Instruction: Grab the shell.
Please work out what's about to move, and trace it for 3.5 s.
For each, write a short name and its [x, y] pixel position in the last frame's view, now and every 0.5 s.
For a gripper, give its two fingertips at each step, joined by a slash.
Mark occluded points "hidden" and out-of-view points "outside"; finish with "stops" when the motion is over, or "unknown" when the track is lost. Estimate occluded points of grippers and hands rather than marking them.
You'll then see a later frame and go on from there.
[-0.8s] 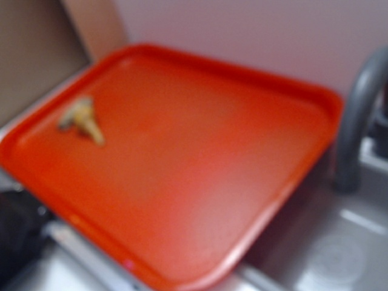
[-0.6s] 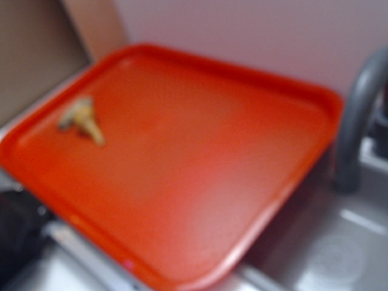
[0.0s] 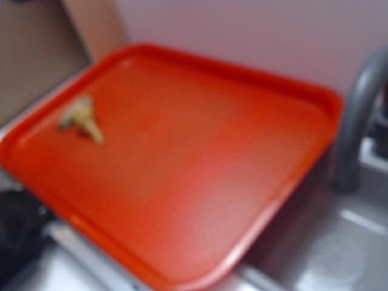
tan spiral shell: [87, 123] [87, 123] [87, 123] [84, 128] [86, 130] [86, 137] [89, 111] [85, 47]
black robot gripper: outside [23, 48]/[59, 34] [55, 93]/[89, 79] [62, 123]/[94, 112] [73, 129]/[105, 119] [76, 133]/[101, 125] [80, 107]/[101, 101] [78, 44]/[101, 38]

